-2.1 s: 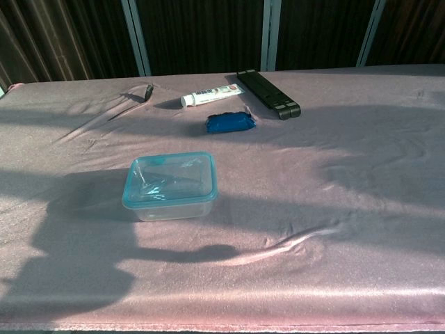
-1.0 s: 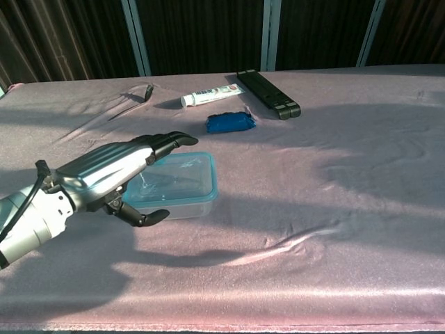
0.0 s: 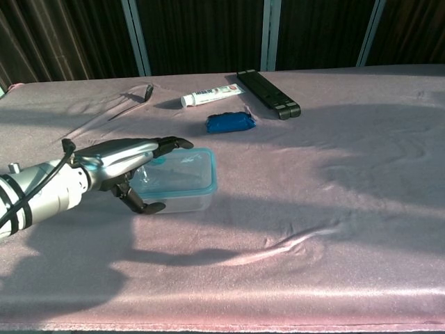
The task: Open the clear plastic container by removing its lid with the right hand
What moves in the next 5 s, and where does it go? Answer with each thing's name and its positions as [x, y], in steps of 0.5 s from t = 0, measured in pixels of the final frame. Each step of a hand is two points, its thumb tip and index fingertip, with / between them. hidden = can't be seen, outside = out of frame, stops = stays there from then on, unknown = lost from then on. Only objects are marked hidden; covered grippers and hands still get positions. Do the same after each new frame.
clear plastic container: [171, 182] [170, 180] [169, 181] [197, 197] [209, 202] [211, 204] [209, 202] stops
blue-rimmed transparent lid: [170, 173] [170, 172] [169, 173] [196, 189] [208, 195] [210, 196] [208, 196] stops
left robot hand: [165, 205]/[193, 146] [165, 201]/[190, 144] [164, 202]/[189, 144] [188, 223]/[217, 159] [200, 230]/[230, 164] [202, 232]/[231, 165] [200, 231]/[229, 164] [198, 231]/[228, 164] [201, 232]/[230, 166] [201, 232]/[230, 165] [197, 232]/[227, 166]
right robot hand: outside outside outside [409, 239]/[346, 166] [339, 228]/[302, 192] [289, 227]/[266, 206] [271, 224]/[252, 206] [262, 225]/[245, 208] [253, 231]/[237, 214] [247, 230]/[236, 216] [242, 228]/[234, 216]

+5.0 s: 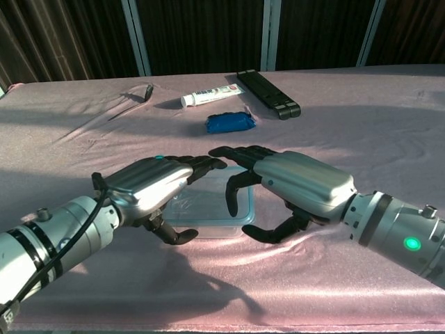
clear plastic container: [207, 203] [205, 202] [204, 201] [198, 198] [194, 196] [193, 195] [192, 193] [187, 193] [187, 194] [188, 195] [184, 187]
blue-rimmed transparent lid: [207, 196] [204, 195] [204, 194] [197, 190] [193, 184] [193, 182] [191, 181] [186, 180] [186, 181] [186, 180] [184, 162]
left robot hand: [197, 232]/[227, 166] [196, 231]/[225, 166] [195, 231]/[224, 166] [191, 229]/[218, 165] [189, 228]/[216, 166] [188, 228]/[218, 165] [188, 225]/[217, 164] [184, 224]/[211, 162] [184, 227]/[209, 164] [185, 224]/[210, 158] [176, 204]/[196, 131]
right robot hand: [242, 228]/[234, 216] [244, 223]/[236, 212] [241, 215]/[235, 202] [235, 209]/[226, 194] [230, 198]/[221, 184] [232, 193]/[227, 184] [232, 186]/[229, 176] [224, 184]/[218, 175] [217, 184]/[213, 177] [218, 181]/[222, 176] [223, 167]/[228, 160]

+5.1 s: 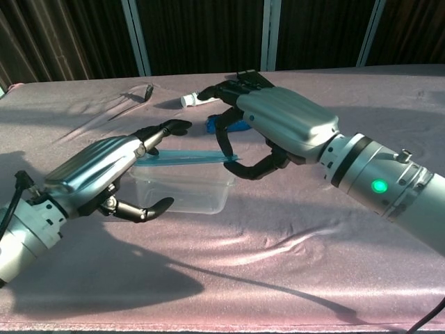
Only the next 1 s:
clear plastic container: [184, 185] [160, 192] [152, 196]
blue-rimmed transparent lid: [183, 158] [202, 135] [267, 141]
left robot hand: [173, 200]/[192, 125] [141, 192]/[160, 120] [119, 198]/[140, 128]
right robot hand: [224, 164]/[229, 157] [241, 142]/[246, 135] [299, 145]/[305, 139]

